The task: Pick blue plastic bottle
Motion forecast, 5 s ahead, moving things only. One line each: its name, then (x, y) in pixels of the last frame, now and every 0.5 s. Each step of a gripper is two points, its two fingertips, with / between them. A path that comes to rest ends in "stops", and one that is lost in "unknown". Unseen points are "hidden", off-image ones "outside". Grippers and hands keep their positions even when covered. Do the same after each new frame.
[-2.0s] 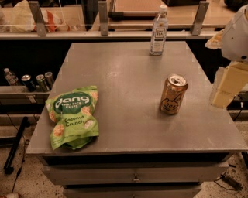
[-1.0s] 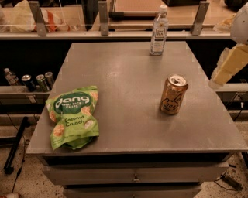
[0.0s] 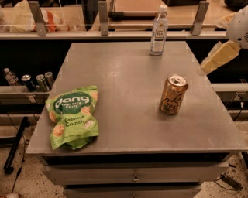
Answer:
robot gripper: (200, 72)/(217, 24) (196, 69)/(216, 23) (192, 66)/(215, 21) (188, 63)/(213, 21) (182, 63)/(205, 25) (175, 63)/(197, 29) (170, 63)/(193, 32) (165, 63)/(189, 35) (158, 63)/(183, 35) (152, 61)/(179, 34) (148, 58)/(176, 31)

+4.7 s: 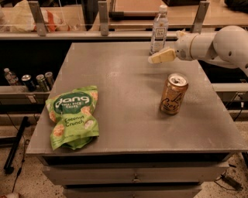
clear plastic bottle: (159, 32) (159, 32) (159, 32) (159, 32) (159, 32) (159, 32) (159, 32) (157, 32) (155, 32) (154, 31) (154, 29)
robot gripper: (150, 60)/(177, 33) (147, 56)/(176, 30) (146, 54)/(175, 29) (145, 52)/(175, 28) (144, 51)/(175, 28) (143, 50)/(173, 28) (141, 48)/(172, 27) (142, 45)/(166, 29) (144, 42)/(160, 31) (145, 40)/(156, 31) (146, 39)/(157, 30)

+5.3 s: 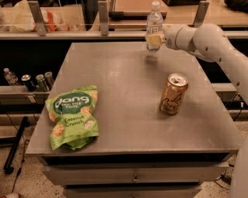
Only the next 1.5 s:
clear plastic bottle: (154, 28) (156, 22) (158, 17) (160, 14)
robot gripper: (146, 38)/(157, 28) (148, 32)/(159, 23) (150, 28)/(162, 18) (152, 25)/(164, 14)

